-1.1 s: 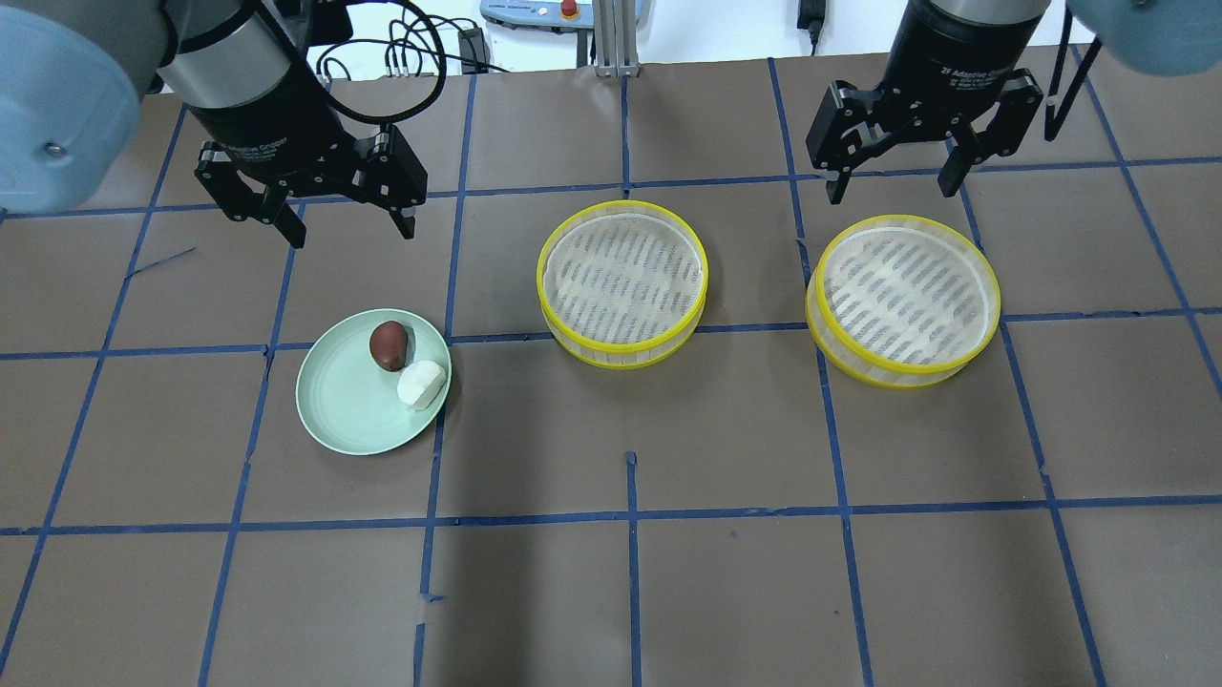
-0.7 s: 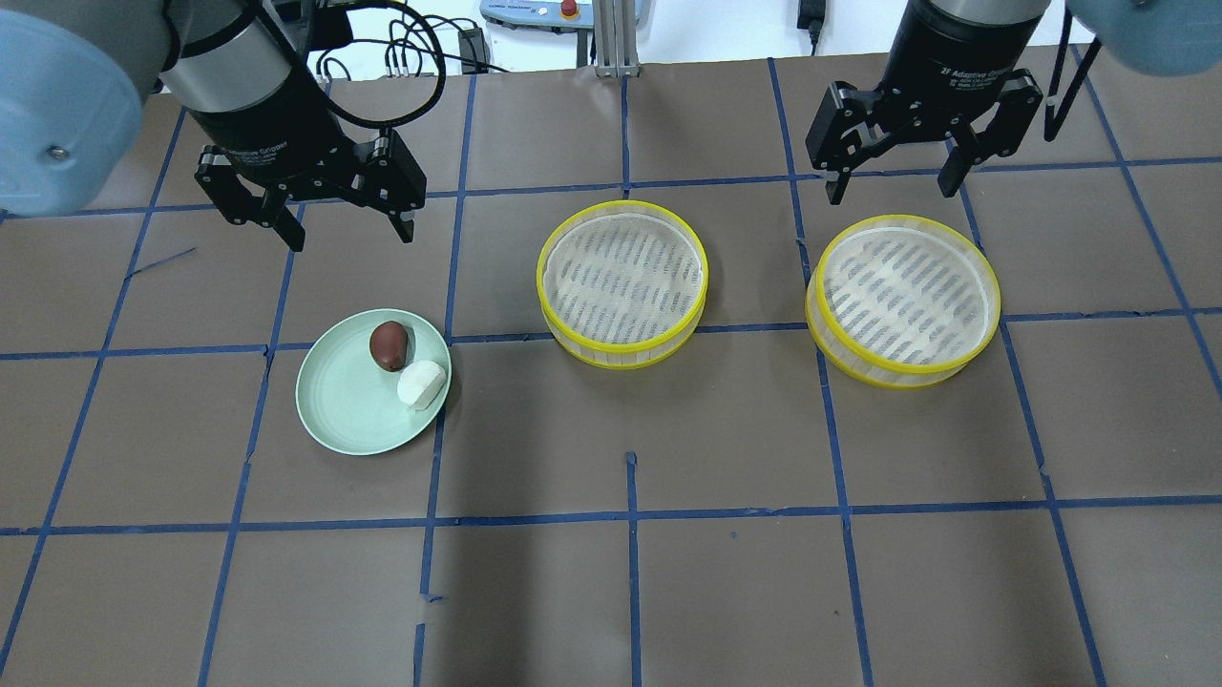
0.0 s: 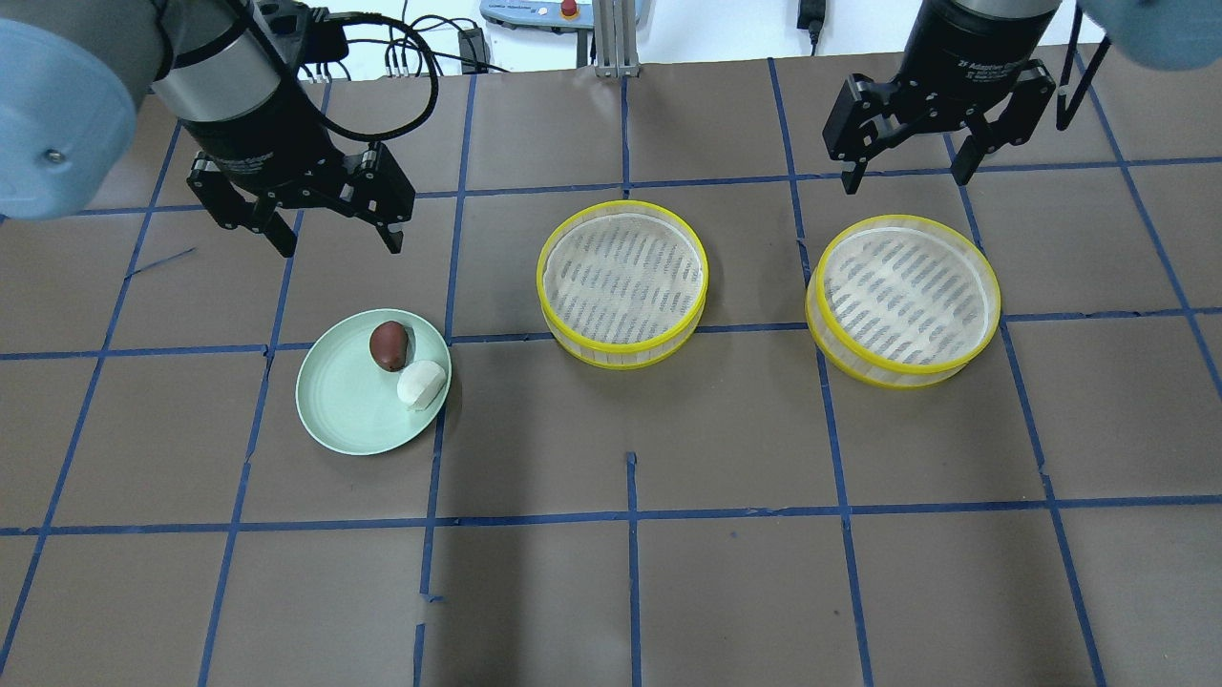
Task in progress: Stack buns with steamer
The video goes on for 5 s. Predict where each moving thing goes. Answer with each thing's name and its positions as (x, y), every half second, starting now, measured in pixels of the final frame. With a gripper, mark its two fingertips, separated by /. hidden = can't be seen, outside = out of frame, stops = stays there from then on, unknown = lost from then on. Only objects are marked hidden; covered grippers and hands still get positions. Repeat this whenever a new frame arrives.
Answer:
white bun: (420, 384) (420, 384) (420, 384) (420, 384) (420, 384) (419, 382) (413, 367) (408, 353) (465, 304) (555, 268) (594, 235)
yellow-rimmed steamer basket: (903, 302) (903, 302) (903, 302) (903, 302) (903, 302) (905, 299) (917, 285) (928, 271) (929, 254) (903, 236) (862, 223)
robot's left gripper: (287, 258)/(379, 255) (340, 306)/(415, 305) (370, 339)/(438, 338) (377, 355)/(443, 351) (395, 367)/(450, 355) (404, 375)/(445, 366) (411, 378)/(441, 372) (409, 355)/(412, 355) (452, 290)/(455, 289) (571, 258)/(573, 256) (569, 257)/(601, 222)
robot's right gripper: (867, 178)/(964, 172) (918, 204)/(1005, 202) (930, 227)/(1007, 224) (941, 246)/(1012, 242) (953, 286)/(1022, 287) (956, 294)/(1010, 294) (996, 295)/(1002, 295) (1015, 264)/(1021, 264) (1023, 245)/(1030, 245) (989, 229)/(996, 228) (954, 220)/(960, 220)

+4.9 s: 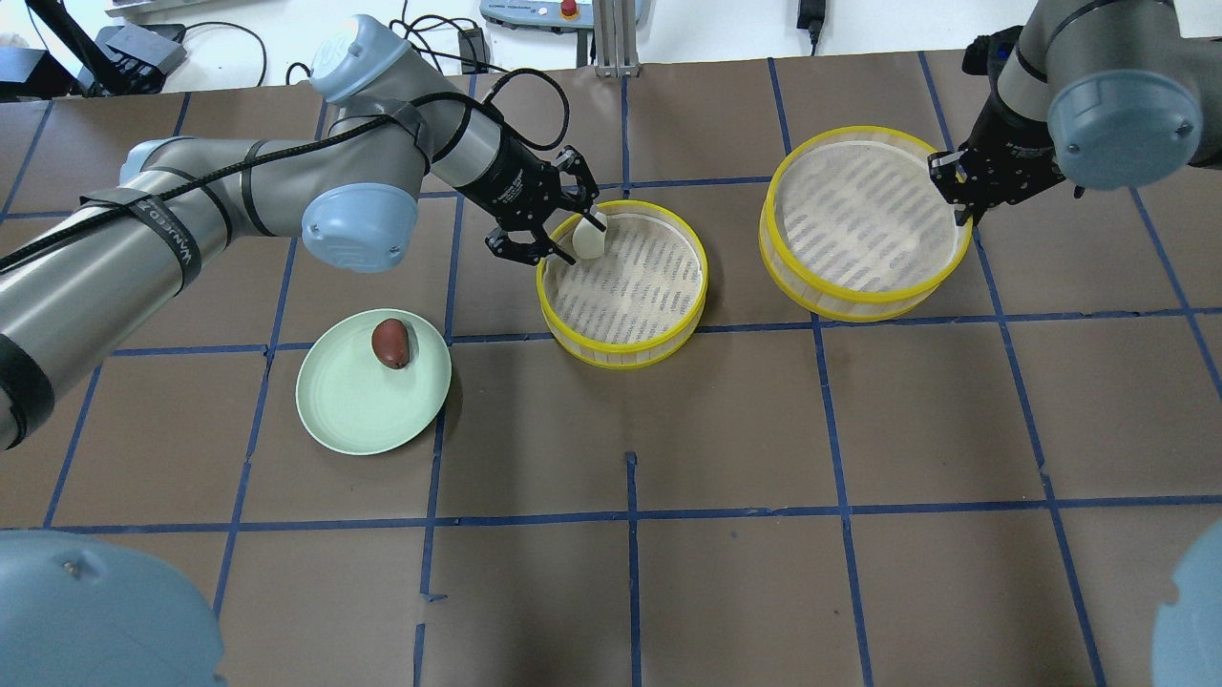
brown bun: (391, 343) (391, 343) (391, 343) (390, 344) (401, 329) (453, 271) (510, 212) (565, 257) (567, 273) (565, 260) (565, 260)
yellow-rimmed steamer basket: (867, 223) (833, 220) (714, 215) (631, 229) (617, 247) (618, 251) stops
robot's left gripper: (576, 256)/(599, 230) (494, 264)/(554, 228) (360, 303)/(425, 306) (357, 341)/(411, 348) (378, 337)/(391, 338) (440, 288)/(447, 285) (518, 217)/(523, 208) (538, 234)/(564, 191) (476, 237)/(526, 181) (348, 221)/(421, 209) (290, 233)/(384, 224)
robot's right gripper: (961, 220)/(968, 220) (903, 215)/(910, 216) (794, 231)/(801, 232) (708, 256)/(714, 258) (702, 267)/(708, 269) (702, 272)/(708, 273) (701, 275)/(708, 276) (695, 274)/(716, 279) (736, 218)/(813, 229) (830, 186)/(929, 189) (849, 183)/(956, 179)

